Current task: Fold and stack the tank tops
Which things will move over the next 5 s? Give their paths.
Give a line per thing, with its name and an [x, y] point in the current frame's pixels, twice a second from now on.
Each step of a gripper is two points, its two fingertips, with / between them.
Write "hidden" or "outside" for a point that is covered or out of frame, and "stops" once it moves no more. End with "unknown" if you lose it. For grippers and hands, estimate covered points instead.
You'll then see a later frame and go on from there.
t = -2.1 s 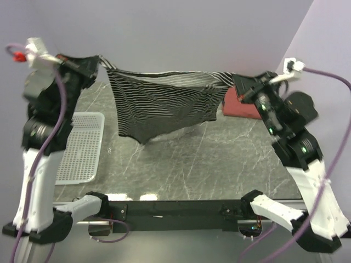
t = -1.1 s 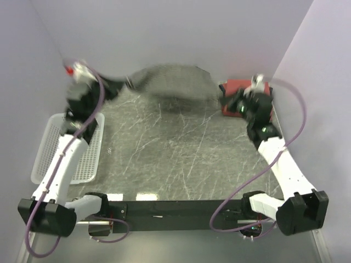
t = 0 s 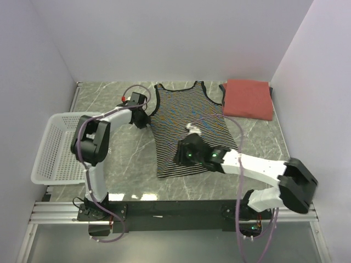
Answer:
striped tank top: [191, 133] [191, 133] [190, 133] [190, 134] [190, 134] [179, 135] [170, 135] [176, 134] [179, 135] stops
robot's left gripper: [147, 126]/[150, 124] [147, 121]/[147, 121] [146, 120]/[146, 120] [143, 124]/[149, 120] [146, 124]/[150, 122] [144, 120]/[144, 120] [128, 116]/[128, 116] [151, 108]/[151, 108] [159, 112]/[159, 112] [162, 110]/[162, 110] [160, 113]/[163, 112]
robot's right gripper: [174, 160]/[179, 160] [154, 169]/[160, 167] [157, 177]/[163, 175] [160, 177]/[160, 177] [158, 176]/[158, 176] [155, 175]/[155, 175] [140, 172]/[140, 172] [163, 168]/[163, 168] [172, 172]/[172, 172] [177, 169]/[177, 169] [179, 165]/[183, 165]

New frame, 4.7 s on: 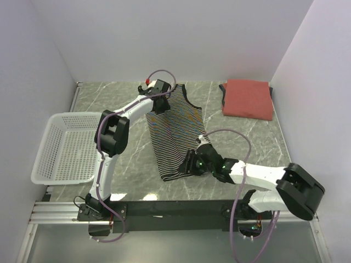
striped tank top: [180, 135] [180, 135] [179, 135] [178, 134] [177, 134] [169, 138] [167, 141] stops
robot's left gripper: [162, 112]/[167, 110] [157, 113]/[158, 112] [152, 114]/[152, 114] [148, 111]/[151, 109] [155, 111]/[158, 110] [153, 118]/[156, 116] [148, 114]/[155, 111] [158, 104]/[165, 100] [169, 119]/[176, 117] [171, 122]/[178, 121] [181, 158]/[187, 157]
robot's right gripper: [178, 169]/[184, 170] [170, 163]/[174, 163] [147, 177]/[149, 177] [143, 160]/[148, 159] [161, 166]/[170, 162] [144, 177]/[153, 172] [141, 171]/[152, 167] [185, 120]/[197, 122] [205, 119]/[215, 123] [206, 117]/[214, 121] [198, 121]/[205, 124]

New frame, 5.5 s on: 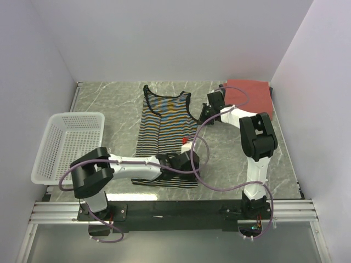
striped tank top: [166, 141] [167, 142] [170, 144] [171, 144] [167, 143] [163, 144] [162, 144] [162, 144] [162, 145] [164, 145] [171, 149]
robot's left gripper: [192, 176]/[199, 177] [192, 180]/[199, 181] [192, 186]/[192, 186] [188, 181]/[188, 181] [167, 180]/[167, 180] [156, 183]/[156, 183] [153, 184]/[153, 184] [143, 180]/[149, 177] [163, 164]/[163, 164] [169, 168]/[169, 168] [182, 175]/[182, 175]
robot's right gripper: [198, 123]/[198, 123] [200, 126]/[200, 126] [207, 128]/[207, 128] [207, 126]/[207, 126] [182, 117]/[182, 117] [174, 123]/[174, 123] [169, 122]/[169, 122] [168, 119]/[174, 120] [185, 107]/[189, 108] [185, 119]/[191, 121] [190, 113]/[190, 113]

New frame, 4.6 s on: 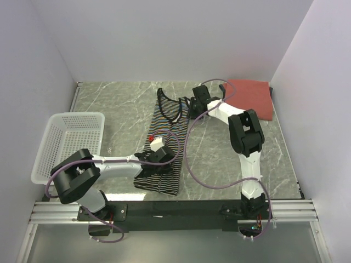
striped tank top: [165, 145] [172, 150] [173, 153] [172, 155] [172, 155] [172, 154] [171, 153] [171, 153] [173, 148] [177, 136] [178, 135]
robot's left gripper: [171, 169]/[171, 169] [183, 176]/[183, 176] [183, 179]/[183, 179] [182, 181]/[182, 181] [182, 182]/[182, 182] [182, 182]/[182, 182] [176, 155]/[184, 153] [149, 139]/[153, 137] [151, 132]/[155, 130] [150, 120]/[155, 116] [155, 166]/[164, 163]
robot's right gripper: [187, 117]/[191, 118] [191, 113]/[191, 113] [190, 99]/[196, 100] [183, 105]/[189, 106] [189, 105]/[189, 105] [193, 101]/[193, 101] [191, 99]/[199, 100] [193, 122]/[197, 123] [190, 119]/[190, 119] [191, 99]/[202, 103] [205, 134]/[215, 139]

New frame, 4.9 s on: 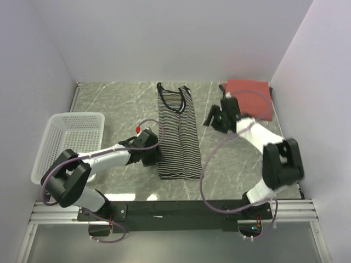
striped tank top: [178, 135] [178, 135] [178, 135] [176, 137] [174, 139] [173, 125] [171, 122] [171, 122] [171, 122] [171, 122] [171, 130]
robot's left gripper: [155, 162]/[164, 159] [158, 173]/[166, 170] [162, 174]/[163, 174] [158, 184]/[158, 184] [160, 173]/[160, 173] [158, 131]/[158, 131] [151, 121]/[160, 114] [146, 129]/[153, 124] [141, 151]/[151, 145] [149, 145]/[152, 143] [154, 156]/[154, 156]
robot's right gripper: [204, 125]/[215, 130] [198, 166]/[208, 169] [195, 173]/[200, 175] [196, 185]/[196, 185] [191, 170]/[191, 170] [187, 132]/[187, 132] [186, 111]/[196, 114] [176, 132]/[183, 133] [182, 148]/[191, 149] [183, 147]/[187, 149] [189, 156]/[189, 156]

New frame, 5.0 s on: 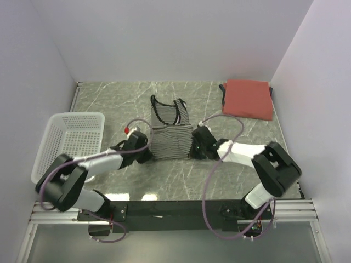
striped tank top: [171, 131] [171, 151] [169, 139] [171, 129] [171, 129] [171, 129] [172, 129] [171, 128] [176, 121] [191, 107] [209, 97]
robot's left gripper: [154, 156]/[154, 156] [150, 172]/[150, 172] [149, 133]/[149, 133] [145, 110]/[151, 105] [152, 130]/[157, 127] [150, 137]/[154, 134] [150, 136]/[154, 134] [151, 136]/[154, 134] [151, 137]/[156, 134] [150, 122]/[157, 118] [151, 124]/[158, 121]
robot's right gripper: [189, 156]/[189, 156] [188, 174]/[188, 174] [187, 141]/[187, 141] [189, 111]/[199, 115] [188, 137]/[200, 142] [185, 137]/[192, 145] [180, 140]/[185, 150] [182, 133]/[186, 141] [188, 138]/[188, 138] [200, 115]/[200, 115] [222, 96]/[222, 96]

